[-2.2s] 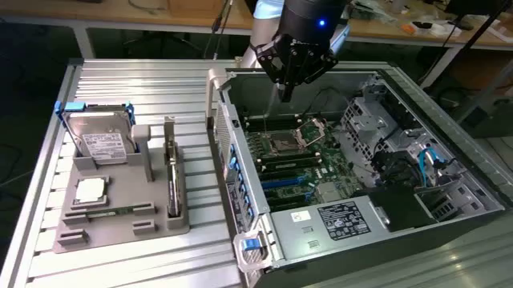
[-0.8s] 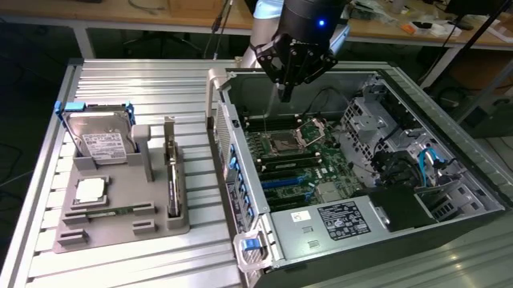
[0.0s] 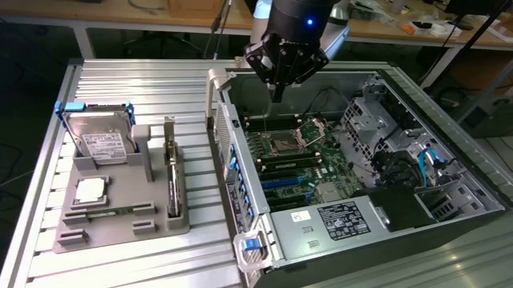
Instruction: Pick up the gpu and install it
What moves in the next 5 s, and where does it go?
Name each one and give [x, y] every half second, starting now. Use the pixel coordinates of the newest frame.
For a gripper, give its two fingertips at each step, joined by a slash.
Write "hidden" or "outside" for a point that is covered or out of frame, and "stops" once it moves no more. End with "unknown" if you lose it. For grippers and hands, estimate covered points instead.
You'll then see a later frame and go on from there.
gripper: [275, 99]/[275, 99] [270, 99]/[270, 99] [266, 99]/[265, 99] [261, 99]/[261, 99] [257, 100]/[257, 100] [254, 100]/[254, 100] [252, 100]/[251, 100] [247, 100]/[246, 100] [241, 100]/[241, 100] [235, 100]/[235, 100] [228, 101]/[227, 101]

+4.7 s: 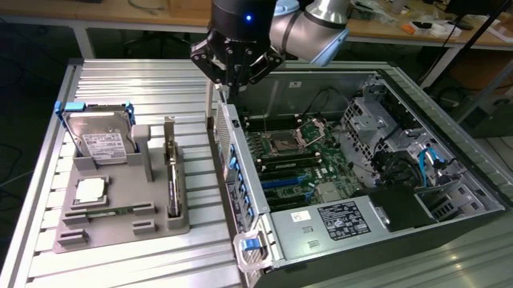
gripper: [232, 100]/[232, 100] [225, 101]/[225, 101] [218, 101]/[217, 101] [210, 101]/[210, 101] [203, 102]/[203, 102] [196, 102]/[196, 102] [186, 103]/[186, 103] [181, 103]/[180, 103] [171, 103]/[171, 103] [166, 104]/[166, 104] [162, 104]/[162, 104]

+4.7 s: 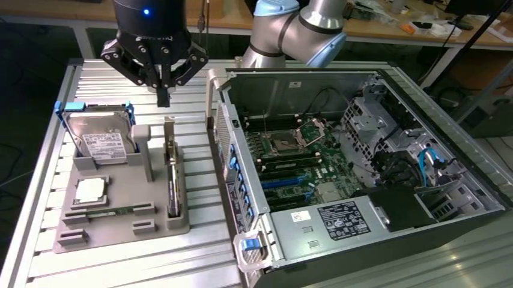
gripper: [164, 104]/[164, 104] [162, 104]/[161, 104] [160, 104]/[160, 104] [157, 104]/[156, 104] [154, 104]/[154, 104] [152, 104]/[151, 104] [147, 104]/[147, 104] [142, 105]/[142, 105] [139, 105]/[138, 105] [137, 105]/[137, 105] [143, 105]/[142, 105]

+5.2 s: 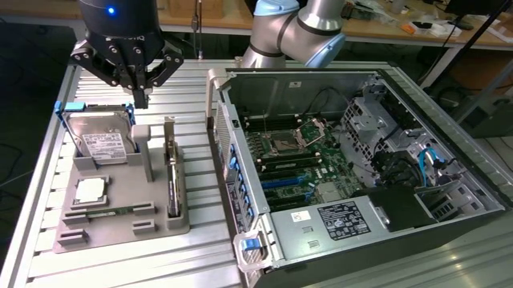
gripper: [143, 105]/[142, 105] [143, 105]/[142, 105] [143, 105]/[142, 105] [143, 105]/[142, 105] [151, 105]/[134, 105] [156, 104]/[128, 105] [157, 105]/[128, 105] [161, 104]/[133, 105] [167, 104]/[140, 104] [174, 104]/[147, 104] [176, 104]/[149, 104]

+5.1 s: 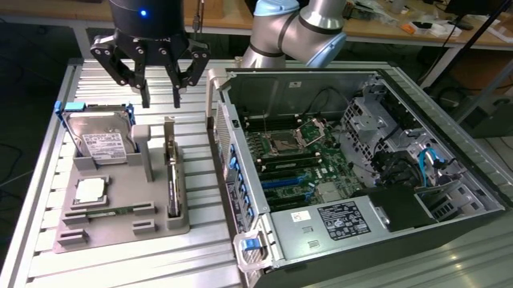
gripper: [176, 104]/[149, 104] [176, 104]/[149, 104] [178, 104]/[151, 104] [181, 104]/[154, 104] [182, 104]/[155, 104] [183, 104]/[156, 105] [183, 107]/[156, 107] [184, 114]/[157, 115] [185, 118]/[157, 119] [186, 123]/[157, 124] [186, 127]/[157, 128]

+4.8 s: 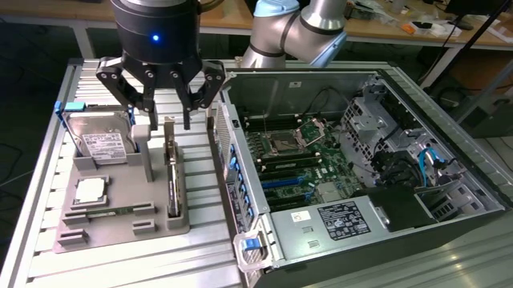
gripper: [186, 126]/[157, 127] [186, 129]/[157, 130] [187, 129]/[157, 130] [187, 129]/[157, 130] [187, 129]/[157, 130] [187, 135]/[159, 136] [188, 141]/[160, 142] stops

